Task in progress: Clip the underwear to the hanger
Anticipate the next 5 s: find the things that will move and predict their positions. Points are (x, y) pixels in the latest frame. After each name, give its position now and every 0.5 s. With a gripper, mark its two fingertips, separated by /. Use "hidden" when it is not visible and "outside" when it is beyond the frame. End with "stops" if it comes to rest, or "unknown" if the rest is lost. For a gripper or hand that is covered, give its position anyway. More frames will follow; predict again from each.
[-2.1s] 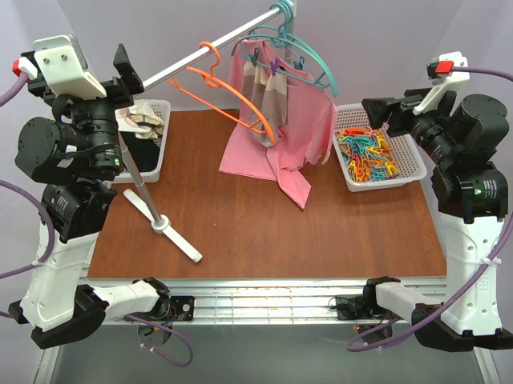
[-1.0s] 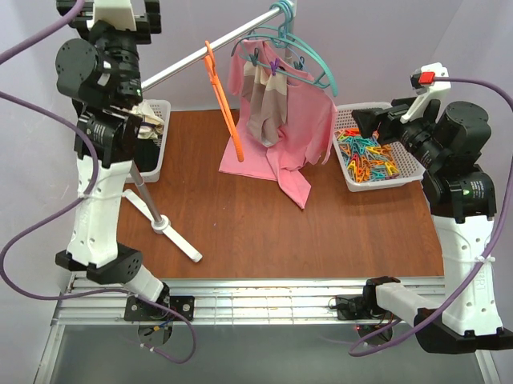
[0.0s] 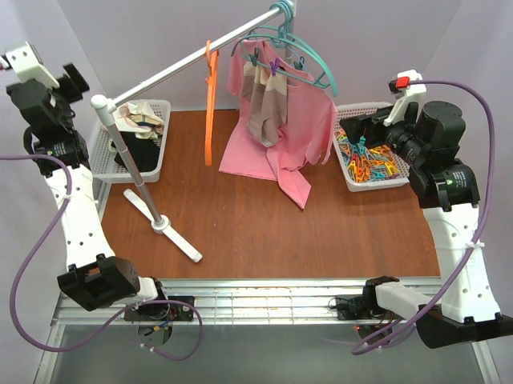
black underwear: (137, 153) (137, 153) (137, 153) (137, 153) (137, 153) (137, 153) (131, 148) (114, 135) (98, 123) (68, 92) (62, 36)
orange plastic hanger: (211, 101) (215, 101) (220, 101) (224, 101) (224, 96) (226, 94) (225, 90) (222, 87) stops
left gripper: (42, 70)/(70, 65) (68, 91)/(92, 86) (95, 111)/(114, 107) (122, 131)/(136, 128) (131, 141)/(143, 139) (134, 145)/(143, 143) (131, 139)/(136, 138) (115, 123)/(120, 122) (98, 107)/(104, 106) (69, 76)/(75, 74) (56, 28)/(61, 29)
right gripper: (341, 121)/(351, 143) (333, 137)/(344, 156) (326, 153)/(336, 169) (318, 170)/(329, 182) (315, 169)/(327, 181) (314, 170)/(326, 181) (314, 169)/(326, 180) (313, 167)/(327, 179) (313, 166)/(327, 178) stops

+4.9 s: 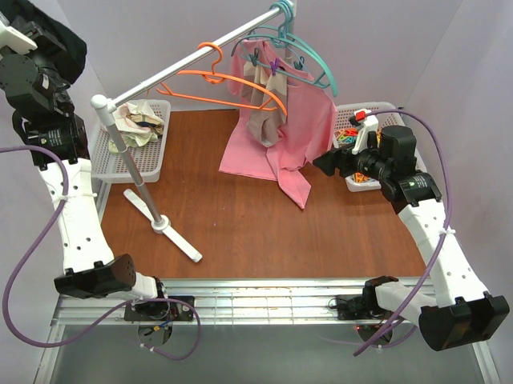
black underwear: (50, 42) (112, 11) (218, 38) (241, 112) (263, 185) (273, 224) (273, 230) (273, 230) (273, 229) (273, 227) (269, 227)
orange plastic hanger: (220, 84) (222, 87) (226, 90) (227, 92) (229, 94) (225, 96) (223, 97) (225, 99) (223, 100) (222, 99) (216, 102)
left gripper: (46, 34)/(52, 32) (96, 8)/(99, 16) (207, 21)/(209, 28) (235, 98)/(237, 104) (264, 175)/(265, 180) (270, 220)/(272, 224) (267, 230)/(269, 234) (267, 231)/(269, 235) (265, 231)/(266, 235) (256, 223)/(257, 228) (265, 203)/(265, 208)
right gripper: (313, 162)/(329, 175) (313, 162)/(329, 176) (314, 158)/(329, 172) (318, 169)/(330, 182) (322, 180)/(331, 192) (310, 202)/(319, 214) (297, 213)/(305, 225) (291, 211)/(297, 222) (288, 211)/(291, 219) (291, 210)/(293, 215) (293, 219)/(297, 224)

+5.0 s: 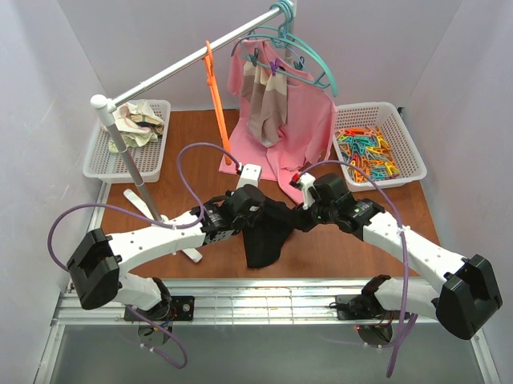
orange plastic hanger: (216, 102) (214, 102) (216, 102) (212, 101) (215, 95) (211, 99) (212, 88) (215, 80) stops
left gripper: (265, 203)/(265, 208) (265, 202)/(266, 206) (265, 202)/(266, 206) (261, 200)/(262, 204) (260, 190)/(261, 194) (254, 189)/(255, 193) (255, 192)/(255, 197) (258, 196)/(259, 200) (261, 196)/(261, 201) (259, 197)/(260, 202) (256, 198)/(257, 202)
right gripper: (293, 219)/(297, 224) (277, 238)/(281, 246) (271, 240)/(276, 246) (271, 246)/(276, 250) (285, 242)/(291, 248) (281, 242)/(289, 250) (275, 248)/(284, 257) (270, 257)/(279, 265) (268, 260)/(277, 269) (269, 260)/(279, 270) (265, 261)/(276, 272)

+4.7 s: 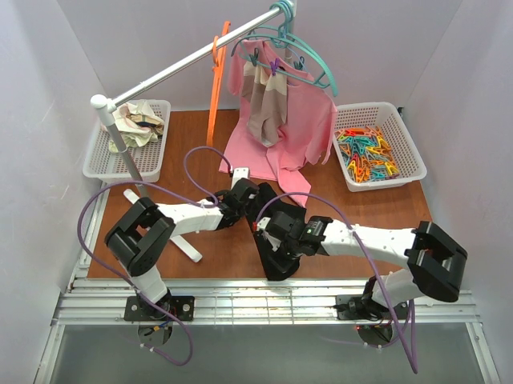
black underwear: (277, 230) (277, 230) (278, 229) (279, 228) (278, 228) (278, 228) (278, 228) (278, 228) (273, 225) (265, 220) (266, 221)
orange plastic hanger: (216, 81) (218, 83) (221, 88) (226, 96) (229, 87) (230, 85) (226, 81) (225, 82) (227, 87) (231, 92) (229, 91)
left gripper: (257, 198)/(258, 202) (255, 198)/(256, 202) (253, 198)/(254, 202) (252, 196)/(253, 202) (247, 192)/(247, 202) (245, 192)/(245, 202) (250, 193)/(250, 201) (252, 195)/(252, 199) (245, 192)/(245, 196) (236, 187)/(236, 192) (237, 190)/(237, 195)
right gripper: (269, 259)/(280, 270) (261, 261)/(273, 274) (257, 263)/(270, 276) (266, 259)/(279, 271) (274, 255)/(287, 264) (273, 254)/(285, 265) (266, 257)/(279, 269) (264, 258)/(277, 272) (275, 237)/(285, 250) (291, 208)/(296, 219) (287, 202)/(292, 213)

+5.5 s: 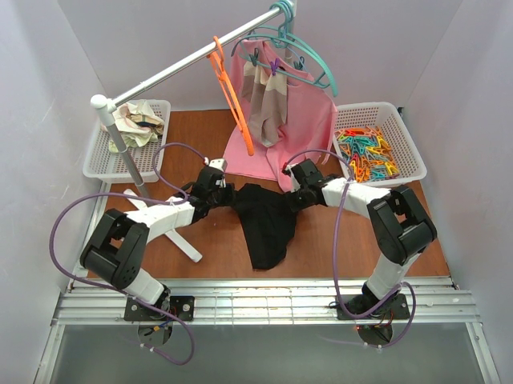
black underwear: (266, 222) (267, 224) (278, 217) (289, 210) (289, 196) (289, 196) (289, 197) (289, 200) (289, 201) (289, 203) (285, 216)
orange plastic hanger: (231, 94) (218, 95) (223, 95) (228, 95) (225, 94) (233, 92) (230, 89) (231, 88) (228, 84) (224, 81) (226, 80)
left gripper: (236, 194)/(236, 198) (233, 193)/(233, 198) (241, 183)/(241, 188) (248, 173)/(248, 178) (253, 168)/(253, 174) (247, 168)/(248, 185) (239, 169)/(242, 188) (238, 169)/(240, 188) (236, 169)/(239, 188) stops
right gripper: (287, 203)/(290, 209) (289, 202)/(292, 208) (294, 196)/(297, 202) (300, 190)/(303, 195) (292, 182)/(299, 197) (279, 209)/(287, 220) (277, 222)/(283, 229) (280, 236)/(285, 242) (279, 225)/(285, 231) (279, 227)/(285, 232) (279, 246)/(285, 251)

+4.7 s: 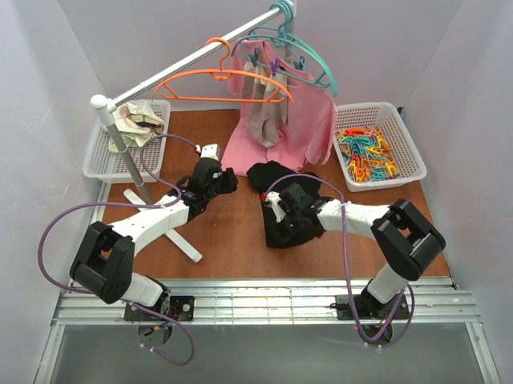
black underwear: (289, 204) (283, 224) (286, 226) (287, 227) (295, 226) stops
orange plastic hanger: (223, 80) (228, 81) (228, 83) (232, 86) (234, 87) (232, 89) (229, 90) (235, 91) (227, 94) (231, 94) (219, 91)
left gripper: (232, 169)/(236, 189) (234, 170)/(238, 190) (261, 187)/(262, 202) (269, 197)/(269, 202) (286, 194)/(287, 198) (287, 190)/(287, 198) (287, 186)/(287, 198) (267, 189)/(268, 209) (258, 187)/(261, 210) (253, 188)/(257, 210) (250, 184)/(254, 207)
right gripper: (280, 231)/(285, 236) (279, 256)/(285, 262) (286, 225)/(294, 235) (301, 232)/(306, 239) (307, 236)/(313, 244) (313, 206)/(317, 220) (318, 175)/(320, 195) (313, 126)/(325, 137) (264, 121)/(281, 130) (240, 128)/(257, 138) (244, 134)/(256, 143)

